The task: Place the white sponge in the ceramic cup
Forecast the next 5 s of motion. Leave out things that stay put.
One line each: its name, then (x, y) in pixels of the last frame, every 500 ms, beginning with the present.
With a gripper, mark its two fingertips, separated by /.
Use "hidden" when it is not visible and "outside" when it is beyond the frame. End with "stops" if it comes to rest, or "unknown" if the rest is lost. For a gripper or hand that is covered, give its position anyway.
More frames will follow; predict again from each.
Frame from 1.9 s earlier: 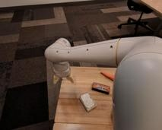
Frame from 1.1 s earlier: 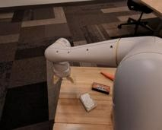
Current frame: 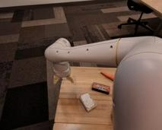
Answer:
robot's right gripper: (56, 85)/(72, 83) (56, 85)/(72, 83) (56, 85)/(72, 83) (56, 85)/(72, 83) (56, 85)/(72, 83) (59, 86)/(75, 82) (66, 89)/(81, 83) (74, 95)/(86, 86) (79, 99)/(91, 90) (76, 103)/(89, 95) (78, 104)/(92, 97)

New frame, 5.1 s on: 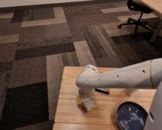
white sponge: (88, 102) (88, 102) (88, 100) (94, 89) (96, 89) (112, 84) (117, 82) (121, 80) (132, 78) (137, 78) (137, 79)
robot's right gripper: (78, 104)/(91, 97) (81, 101)/(88, 97) (85, 96)/(86, 95) (88, 87)/(90, 86) (91, 85)/(92, 84) (107, 80)/(108, 79) (111, 78)/(112, 77) (114, 75)/(116, 74) (129, 72)/(131, 72) (131, 74)/(133, 73) (130, 76)/(131, 75)

